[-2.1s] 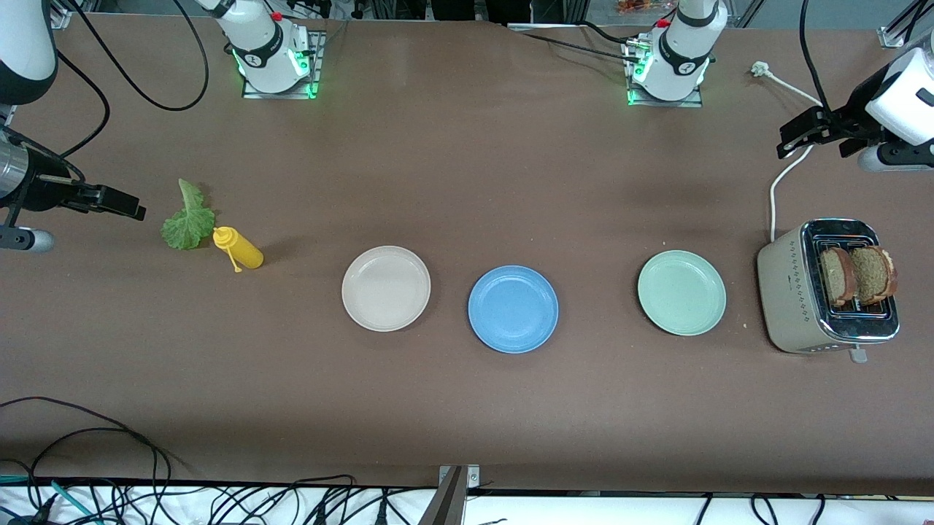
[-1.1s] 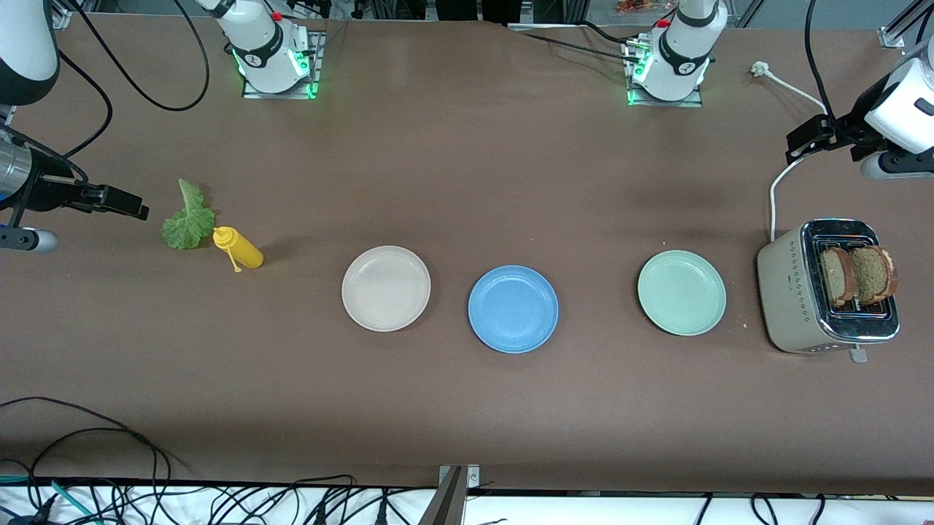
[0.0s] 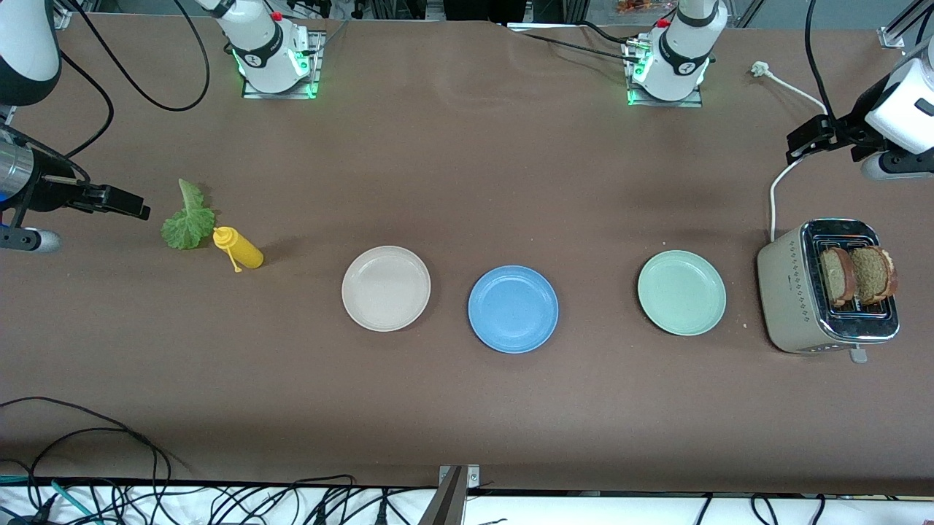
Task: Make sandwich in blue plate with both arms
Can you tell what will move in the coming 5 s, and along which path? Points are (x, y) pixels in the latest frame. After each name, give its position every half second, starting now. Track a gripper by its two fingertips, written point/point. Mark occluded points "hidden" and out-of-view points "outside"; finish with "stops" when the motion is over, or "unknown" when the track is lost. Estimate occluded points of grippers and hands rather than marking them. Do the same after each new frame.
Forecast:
robot's left gripper: (790, 158)/(850, 156) (790, 159)/(850, 156) (790, 159)/(850, 156) (790, 159)/(850, 156) (790, 159)/(851, 156) (791, 159)/(851, 156) (792, 159)/(853, 156) (798, 162)/(857, 158) (803, 167)/(862, 162) (831, 167)/(891, 159) (858, 171)/(916, 159)

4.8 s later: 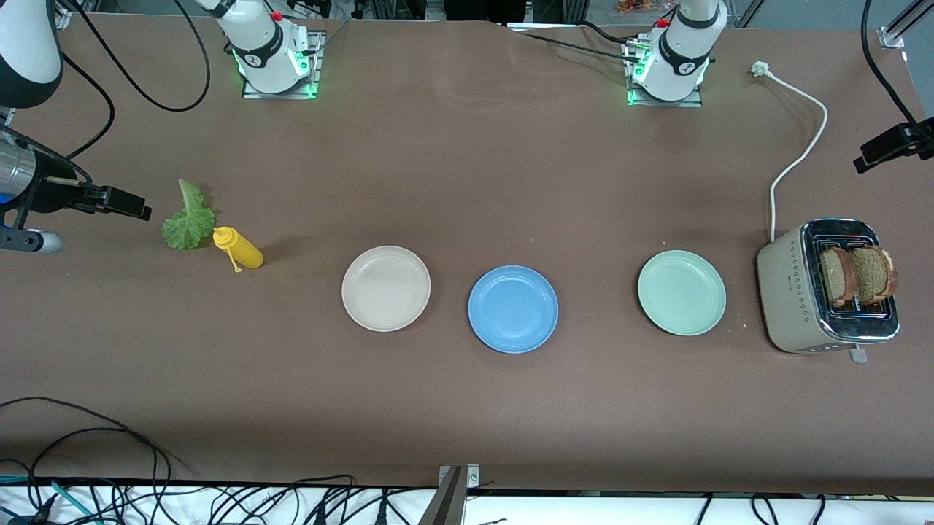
bread slice: (838, 279) (838, 279) (838, 279) (838, 279) (838, 279) (838, 279) (838, 279) (837, 278) (836, 273) (849, 252) (850, 230)
robot's left gripper: (857, 167)/(916, 155) (862, 179)/(919, 166) (883, 200)/outside (885, 206)/outside (858, 218)/(908, 206) (823, 255)/(870, 250) (812, 269)/(857, 269) (824, 270)/(842, 271) (834, 267)/(840, 268) (864, 240)/(868, 240) (889, 207)/(894, 207)

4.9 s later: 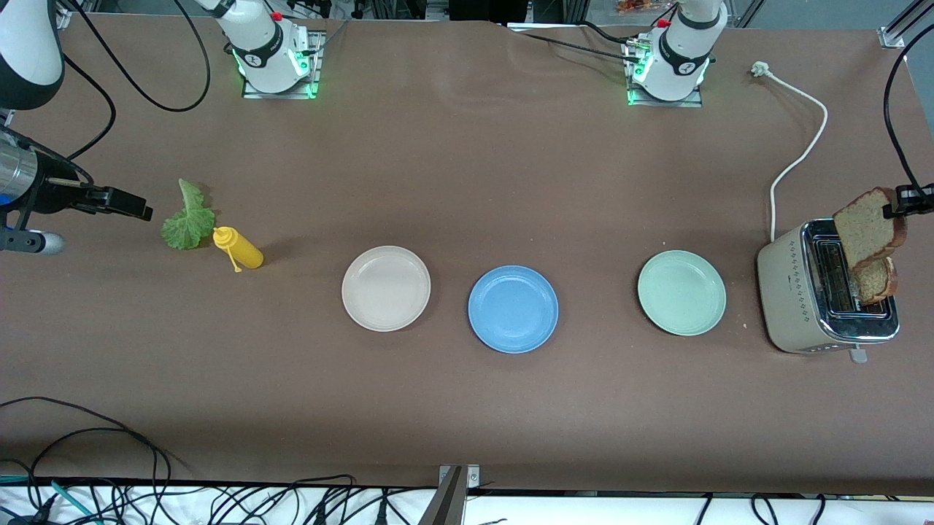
bread slice: (868, 227) (806, 237) (743, 246) (669, 264) (592, 286) (531, 299) (506, 296) (500, 299) (502, 303) (509, 306) (518, 309)
robot's left gripper: (886, 213)/(891, 213) (876, 207)/(881, 207) (780, 220)/(784, 221) (672, 272)/(675, 273) (592, 277)/(594, 277) (544, 290)/(547, 290) (521, 286)/(523, 286) (512, 289)/(514, 288) (514, 291)/(517, 291) (517, 292)/(520, 293) (547, 308)/(564, 316)
robot's right gripper: (97, 209)/(147, 215) (97, 209)/(147, 215) (97, 209)/(147, 215) (98, 209)/(148, 215) (100, 209)/(150, 215) (116, 214)/(165, 220) (123, 219)/(170, 225) (138, 224)/(180, 230) (150, 216)/(189, 220) (162, 214)/(198, 217) (166, 214)/(196, 216)

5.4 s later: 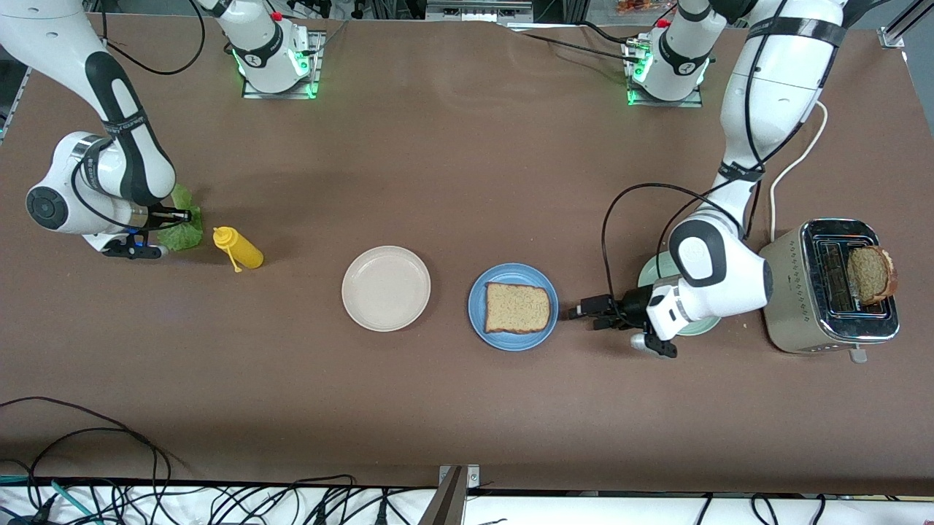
green lettuce leaf: (181, 220) (178, 220) (158, 219) (198, 223) (313, 244) (437, 280) (504, 292) (521, 304) stops
robot's left gripper: (570, 315)/(593, 325) (649, 303)/(677, 316) (706, 270)/(741, 286) (774, 231)/(817, 248) (826, 191)/(875, 202) (854, 160)/(910, 163) (871, 158)/(929, 156) (844, 164)/(900, 150) (845, 164)/(901, 149) (854, 161)/(912, 148) (854, 161)/(913, 148)
robot's right gripper: (178, 215)/(187, 216) (175, 212)/(178, 213) (146, 210)/(149, 210) (181, 218)/(184, 217) (303, 230)/(307, 228) (431, 269)/(434, 267) (492, 289)/(495, 287) (513, 295)/(515, 293) stops

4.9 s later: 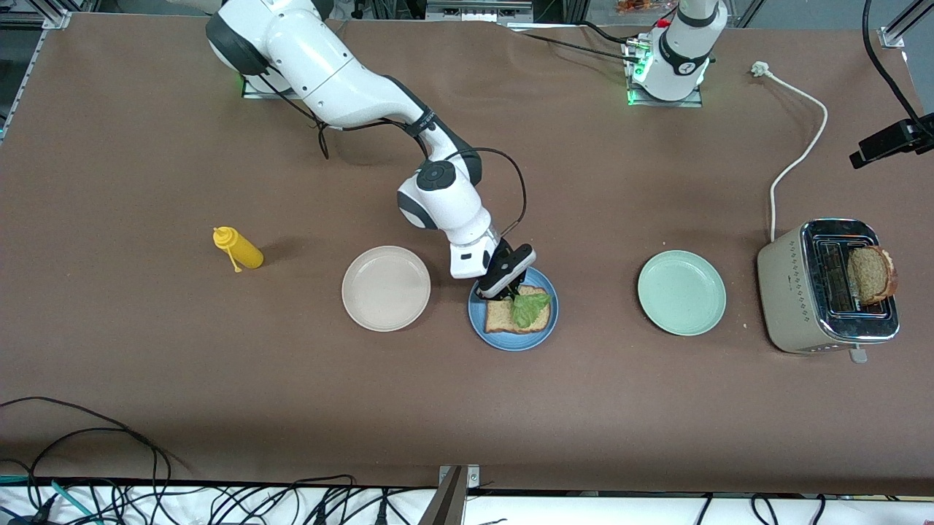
robot's right gripper: (515, 301)/(518, 300) (511, 306)/(523, 295) (501, 311)/(531, 285) (498, 313)/(530, 288) (445, 287)/(487, 266) (312, 247)/(364, 234) (192, 228)/(248, 225) (140, 224)/(195, 224) (141, 214)/(195, 217) (131, 217)/(184, 221) (137, 223)/(189, 228)

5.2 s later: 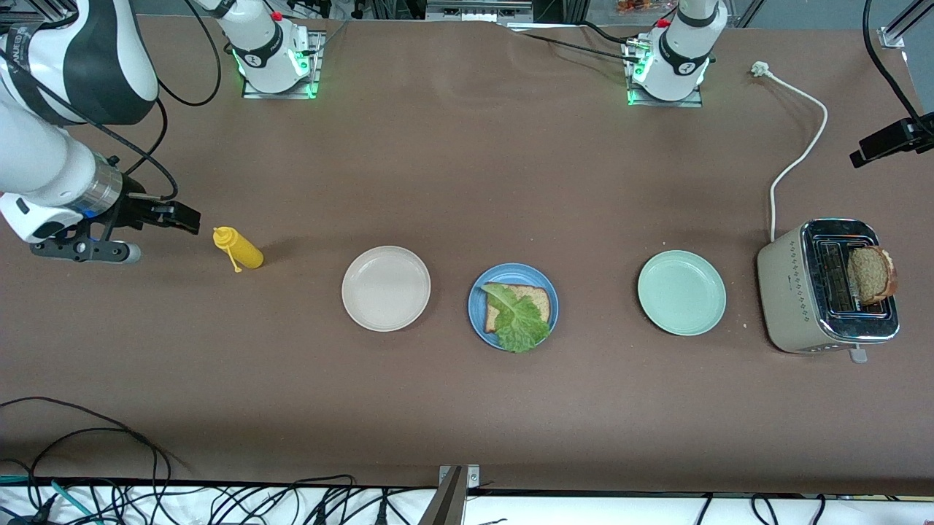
robot's right gripper: (142, 225)/(193, 229) (155, 211)/(207, 212) (177, 206)/(229, 198) (158, 243)/(201, 220) (138, 248)/(171, 217) (160, 248)/(178, 211) (195, 251)/(201, 213) (215, 256)/(216, 217) (226, 268)/(227, 229) (239, 269)/(238, 230) (250, 269)/(249, 232)

